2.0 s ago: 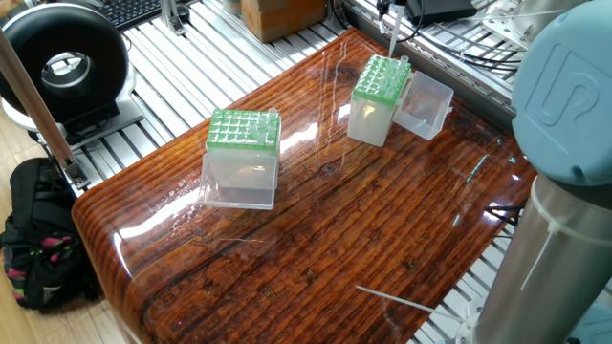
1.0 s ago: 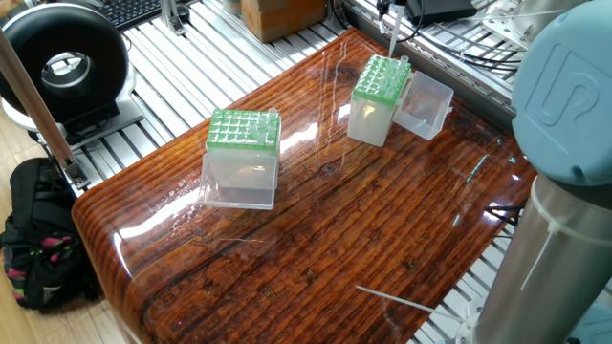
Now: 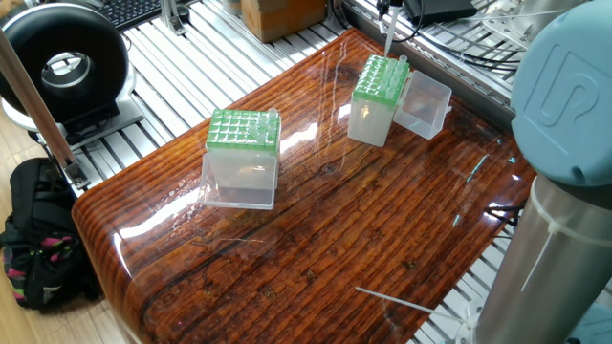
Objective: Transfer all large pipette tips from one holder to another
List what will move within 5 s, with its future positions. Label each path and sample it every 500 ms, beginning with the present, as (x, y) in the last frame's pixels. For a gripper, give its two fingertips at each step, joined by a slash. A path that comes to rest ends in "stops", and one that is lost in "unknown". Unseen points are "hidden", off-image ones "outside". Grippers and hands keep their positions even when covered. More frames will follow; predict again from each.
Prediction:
clear pipette tip: (391, 33) (391, 33) (391, 33) (382, 70) (381, 77) stops
gripper: (391, 8)/(392, 7) (390, 11)/(391, 6) (389, 14)/(390, 3) (388, 14)/(389, 2) (361, 22)/(364, 12) (329, 47)/(335, 38) (307, 59)/(312, 53) (313, 55)/(316, 46) (306, 65)/(309, 56) (267, 90)/(271, 81) (234, 107)/(239, 97)

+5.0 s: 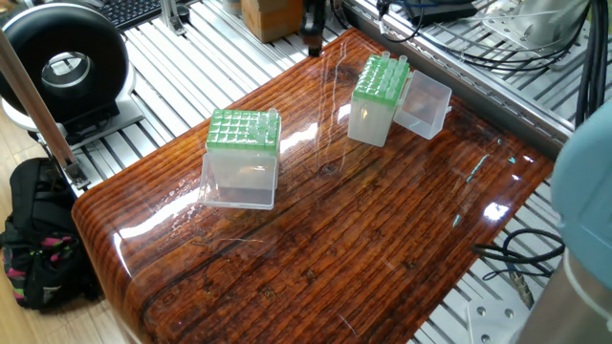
gripper: (313, 58)/(315, 49) (276, 86)/(279, 77) (241, 103)/(246, 93) (228, 114)/(233, 104) (237, 120)/(243, 107) (240, 128)/(245, 114) (252, 126)/(257, 112) (249, 123)/(254, 108) (243, 131)/(249, 117) (242, 133)/(248, 119) (243, 135)/(248, 122)

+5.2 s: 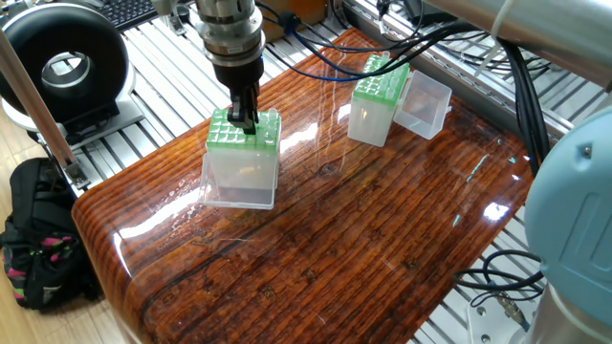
clear pipette tip: (252, 150) (252, 148) (252, 146) (251, 144) (250, 135) (249, 133) (249, 130) (249, 130) (243, 107) (235, 78) (226, 63)
gripper: (250, 135)/(253, 124) (250, 133)/(252, 125) (251, 131)/(253, 125) (253, 128)/(255, 122) (251, 112)/(253, 106) (249, 98)/(251, 92) (252, 84)/(254, 78) (257, 69)/(259, 64) (259, 60)/(261, 54) (244, 54)/(246, 49) (224, 42)/(227, 37)

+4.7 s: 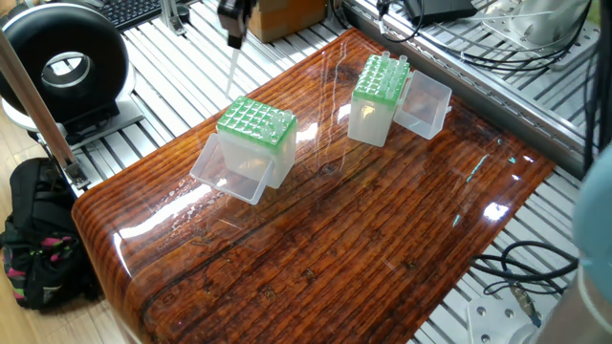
clear pipette tip: (232, 67) (222, 61) (212, 55) (208, 53) (243, 27) (252, 20) (252, 20) (272, 18) (276, 18) (344, 23) (381, 25)
gripper: (236, 51)/(239, 46) (221, 39)/(224, 34) (215, 35)/(219, 31) (225, 9)/(228, 6) outside outside outside outside outside (384, 4)/(385, 0) (387, 10)/(387, 6)

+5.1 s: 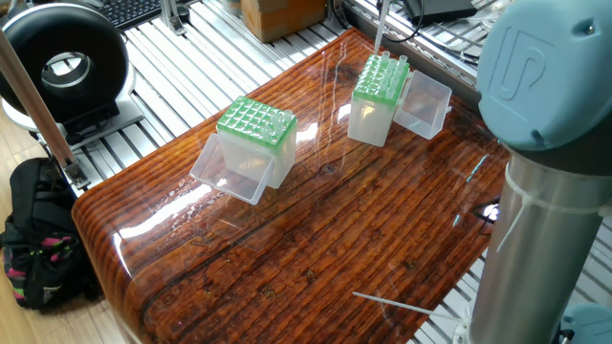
clear pipette tip: (382, 25) (382, 25) (387, 34) (387, 34) (387, 37) (383, 46) (361, 87) stops
gripper: (387, 8)/(387, 5) (387, 12)/(388, 8) (387, 14)/(388, 10) (386, 16)/(387, 12) (385, 19)/(386, 11) (384, 20)/(384, 11) (379, 22)/(380, 13) (359, 28)/(362, 20) (335, 32)/(339, 24) (306, 41)/(312, 34) (295, 40)/(301, 33)

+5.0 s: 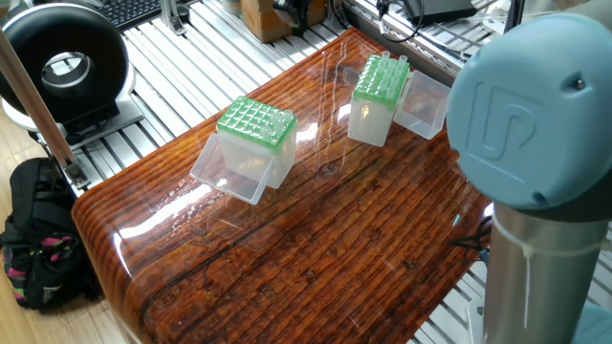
gripper: (296, 40)/(301, 33) (300, 45)/(302, 37) (276, 62)/(279, 55) (252, 74)/(257, 67) (246, 90)/(253, 82) (246, 109)/(253, 99) (253, 126)/(259, 114) (258, 131)/(263, 119) (257, 135)/(262, 122) (260, 138)/(264, 126) (261, 139)/(264, 127)

